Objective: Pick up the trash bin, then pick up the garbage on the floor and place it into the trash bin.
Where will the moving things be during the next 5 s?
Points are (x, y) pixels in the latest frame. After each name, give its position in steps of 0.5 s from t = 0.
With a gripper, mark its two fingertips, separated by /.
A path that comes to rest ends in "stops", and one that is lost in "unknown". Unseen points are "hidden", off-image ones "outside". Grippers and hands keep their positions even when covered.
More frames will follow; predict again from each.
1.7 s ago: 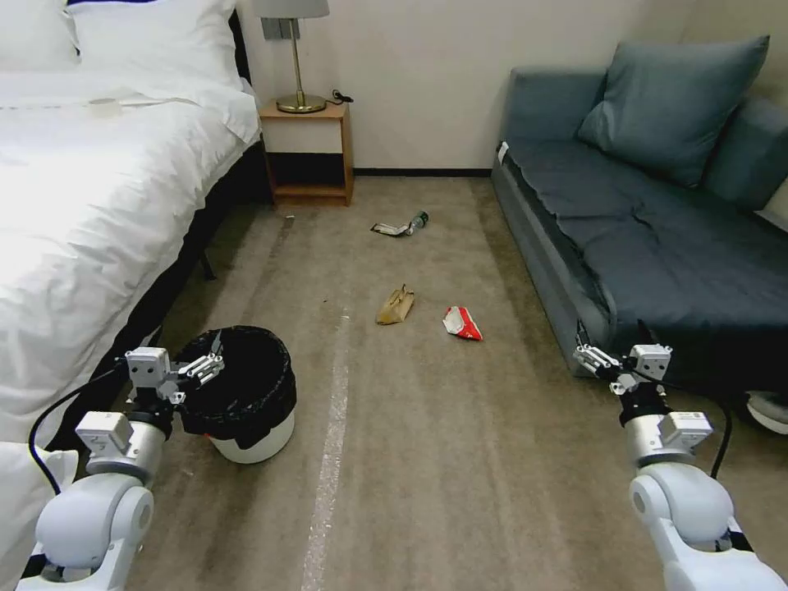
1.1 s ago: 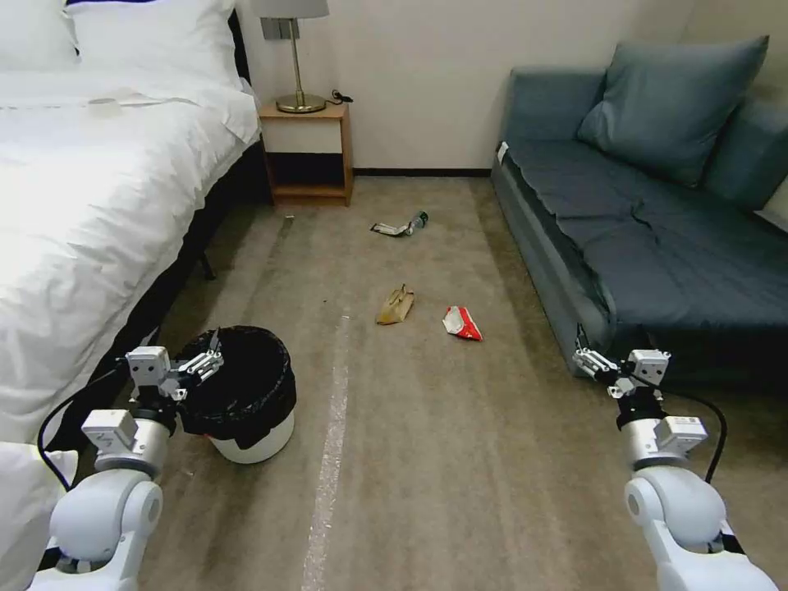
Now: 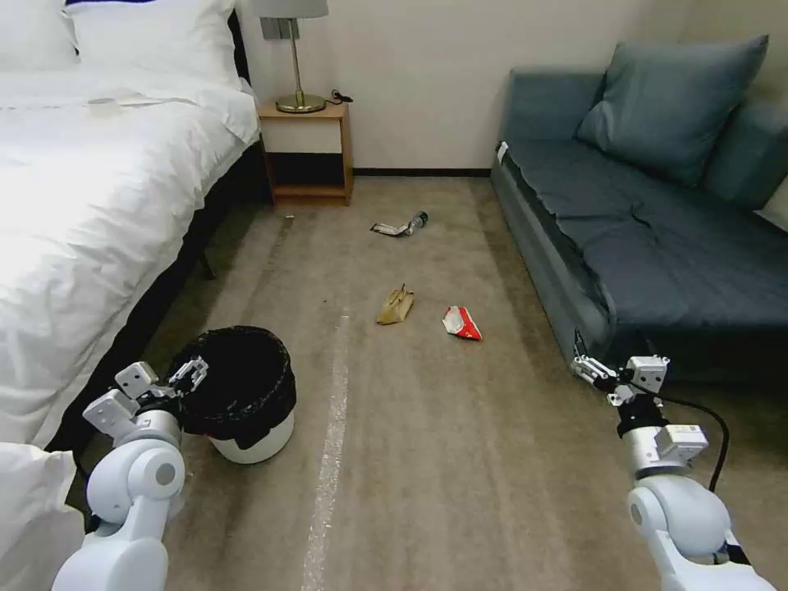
white trash bin with black liner: (234, 393) (234, 393) (234, 393) (234, 393) (234, 393) (235, 394) (220, 394) (227, 362) (231, 364) (233, 374) (235, 374)
robot's left gripper: (152, 384)/(199, 354) (108, 407)/(158, 371) (139, 409)/(182, 376) (154, 417)/(194, 385) (173, 405)/(195, 387) (188, 401)/(190, 399) (172, 402)/(173, 401) (166, 356)/(168, 355) (169, 364)/(171, 363) (173, 371)/(175, 370) (174, 372)/(176, 372)
robot's right gripper: (640, 332)/(579, 331) (633, 334)/(573, 335) (626, 341)/(567, 341) (622, 347)/(563, 347) (621, 347)/(562, 347) (624, 347)/(566, 346) (621, 348)/(562, 346) (620, 343)/(562, 342) (610, 337)/(553, 338) stops

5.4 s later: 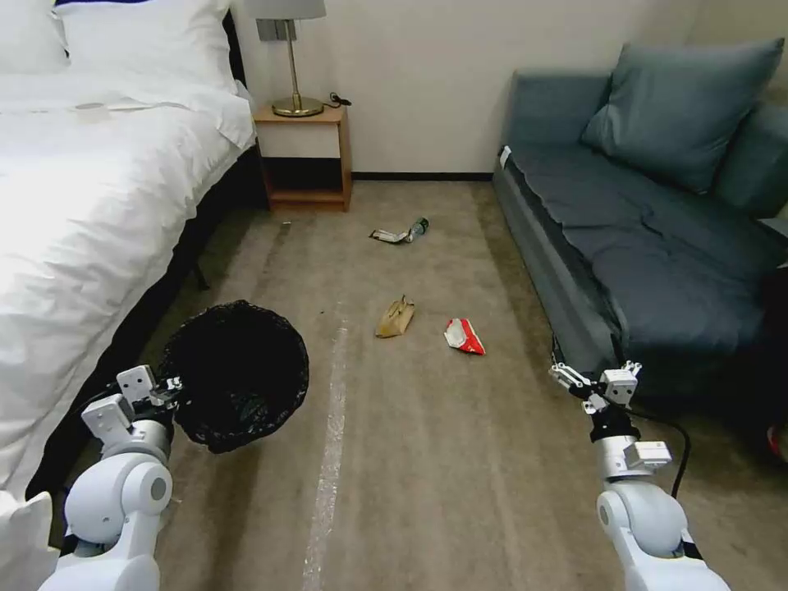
red and white wrapper: (464, 337) (466, 349) (469, 362) (473, 380) (479, 400) (486, 429) (493, 457) (499, 485) stops
crumpled brown paper bag: (395, 319) (396, 330) (396, 342) (396, 357) (399, 374) (400, 401) (401, 426) (402, 450) stops
robot's right gripper: (613, 337)/(555, 339) (613, 336)/(555, 338) (613, 336)/(556, 338) (612, 337)/(555, 338) (611, 339)/(555, 341) (608, 343)/(552, 344) (603, 345)/(548, 347) (585, 347)/(533, 351) (544, 366)/(502, 374) (515, 395)/(477, 406) (507, 426)/(470, 440)

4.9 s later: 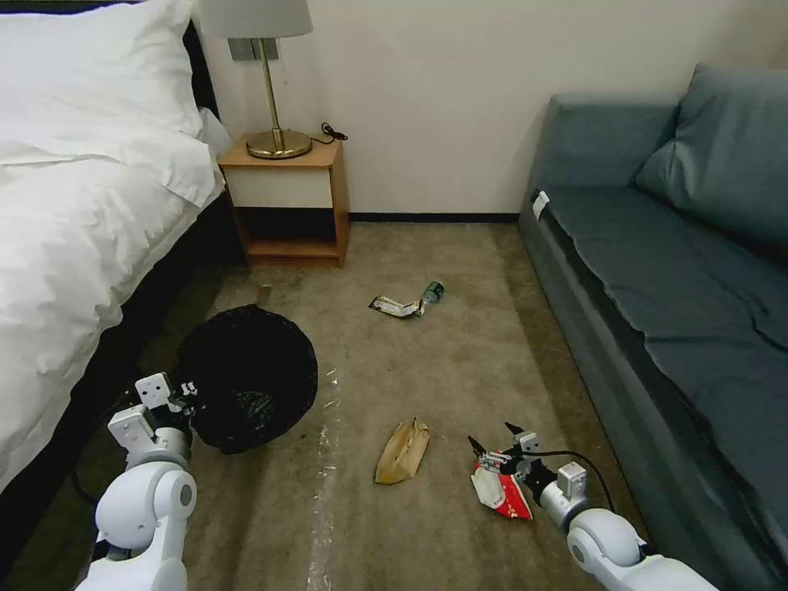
white trash bin with black liner: (246, 378) (255, 377) (268, 372) (276, 373) (278, 372) (278, 372) (278, 373) (278, 374) (280, 375) (290, 376) (298, 376)
red and white wrapper: (500, 486) (500, 486) (500, 486) (500, 486) (503, 480) (504, 477) (505, 475) (504, 462) (487, 417) (426, 348) (333, 316)
robot's left gripper: (186, 376)/(187, 375) (197, 374)/(199, 373) (212, 368)/(214, 368) (220, 369)/(221, 369) (222, 369)/(224, 368) (221, 367)/(223, 366) (222, 366)/(223, 366) (222, 370)/(224, 369) (223, 370)/(225, 370) (238, 370)/(239, 370) (246, 372)/(247, 371)
robot's right gripper: (507, 424)/(470, 438) (501, 449)/(467, 463) (510, 473)/(477, 487) (511, 484)/(479, 498) (519, 480)/(488, 494) (514, 478)/(498, 485) (507, 481)/(507, 481) (506, 477)/(505, 477) (494, 426)/(493, 426) (432, 358)/(431, 358) (328, 315)/(327, 316)

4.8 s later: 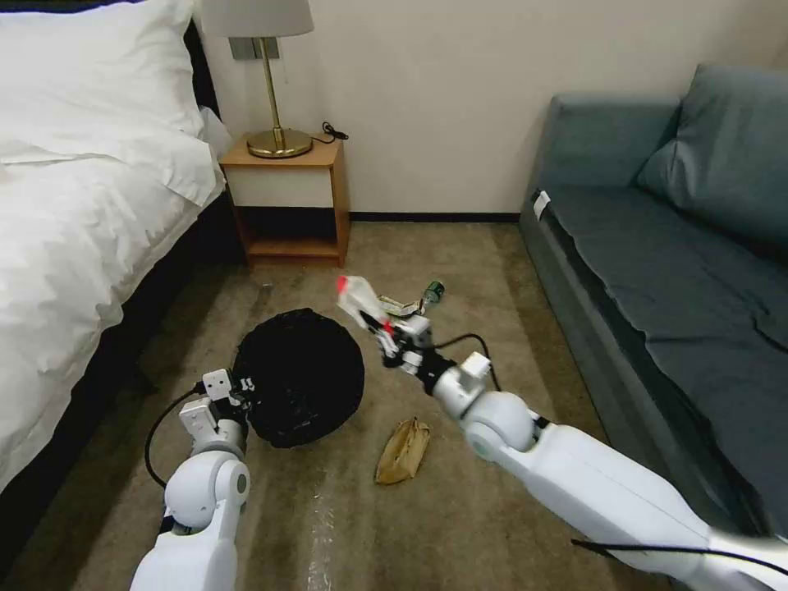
white trash bin with black liner: (298, 377) (299, 374) (307, 372) (305, 373) (290, 374) (279, 373) (281, 375) (288, 377) stops
red and white wrapper: (364, 305) (286, 332) (290, 348) (292, 376) (287, 389) (282, 390) (284, 392) (288, 394) stops
robot's left gripper: (244, 372)/(246, 371) (246, 370)/(247, 369) (255, 367)/(256, 366) (252, 367)/(254, 367) (240, 370)/(242, 370) (220, 367)/(221, 366) (224, 370)/(226, 369) (231, 373)/(233, 373) stops
robot's right gripper: (370, 316)/(370, 317) (288, 340)/(288, 340) (291, 358)/(289, 359) (306, 350)/(282, 369) (342, 294)/(298, 314) (396, 321)/(355, 327) (414, 393)/(375, 400) (418, 433)/(381, 443) (425, 437)/(388, 446) (420, 440)/(386, 449) (413, 440)/(397, 444)

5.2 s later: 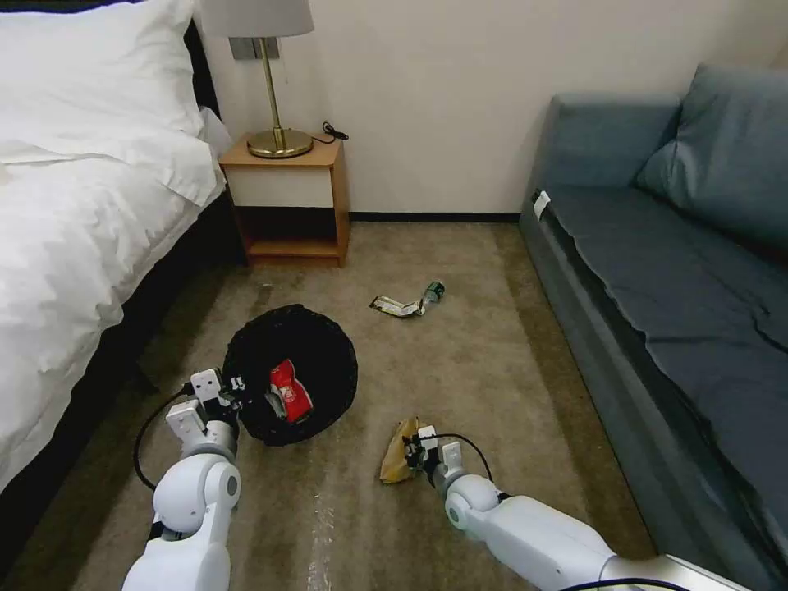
crumpled brown paper bag: (403, 452) (406, 449) (422, 372) (407, 312) (357, 288) (317, 317) (319, 346) (321, 387) (316, 402) (312, 402) (309, 403)
robot's right gripper: (410, 439)/(402, 441) (408, 435)/(408, 435) (420, 370)/(420, 370) (410, 296)/(409, 296) (347, 268)/(347, 269) (311, 305)/(311, 305) (315, 320)/(300, 325) (325, 320)/(285, 336) (429, 272)/(383, 277) (576, 328)/(527, 326) (582, 346)/(531, 347)

